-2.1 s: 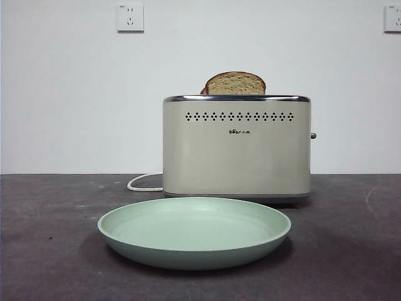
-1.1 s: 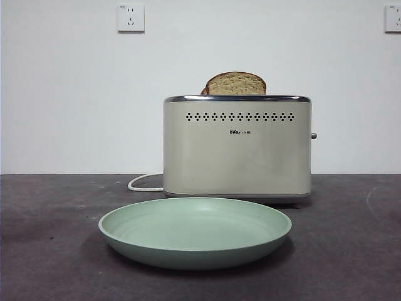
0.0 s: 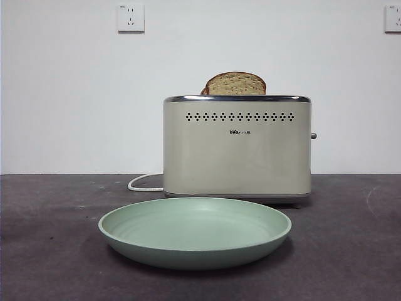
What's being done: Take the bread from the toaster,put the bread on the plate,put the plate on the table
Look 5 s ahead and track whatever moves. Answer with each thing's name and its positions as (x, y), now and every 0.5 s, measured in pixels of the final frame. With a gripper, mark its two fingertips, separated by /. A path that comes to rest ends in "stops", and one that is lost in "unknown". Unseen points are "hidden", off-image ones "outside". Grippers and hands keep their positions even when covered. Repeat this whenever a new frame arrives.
slice of bread: (236, 113) (236, 113) (236, 113) (236, 113) (236, 113) (236, 113) (235, 113) (234, 106) (228, 63) (196, 10) hidden
left gripper: outside outside outside outside (197, 45)/(227, 32) (205, 71)/(233, 64) (214, 83)/(231, 80) (223, 83)/(226, 81) (215, 38)/(218, 35) outside outside

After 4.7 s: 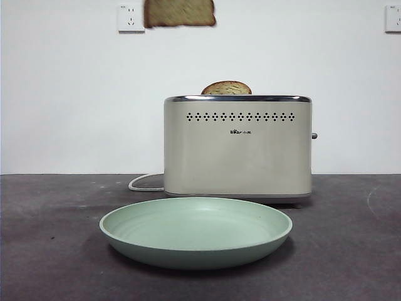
slice of bread: (179, 0) hidden (22, 0) (20, 6) (19, 11) (19, 13) (22, 10) (48, 2) (115, 38) (139, 82) (157, 123)
light green plate: (195, 232) (195, 232) (195, 232) (195, 232) (195, 232) (193, 232) (195, 235) (194, 188) (161, 116) (151, 102) (166, 128)
left gripper: outside outside outside outside outside outside outside outside (112, 9)/(120, 1) (97, 60)/(130, 48) (108, 63)/(152, 5)
right gripper: outside outside outside outside (269, 137)/(322, 181) (258, 191)/(295, 218) (266, 213)/(275, 221) (266, 165)/(270, 168) (248, 95)/(252, 98) (242, 76)/(246, 79) (250, 83)/(254, 87)

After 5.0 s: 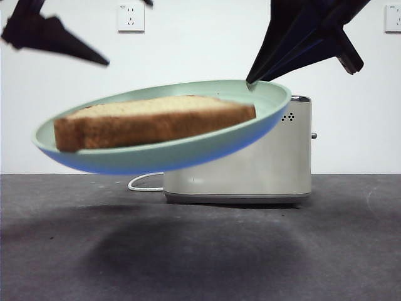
slice of bread: (154, 122) (232, 139) (286, 213) (286, 218) (287, 223) stops
light green plate: (163, 127) (242, 139) (291, 211) (292, 221) (292, 229) stops
right gripper: (248, 83)/(252, 86) (307, 100)/(310, 103) (346, 168)/(350, 171) (348, 194)/(353, 197) (346, 183)/(359, 190) (333, 93)/(373, 113) outside outside outside outside outside

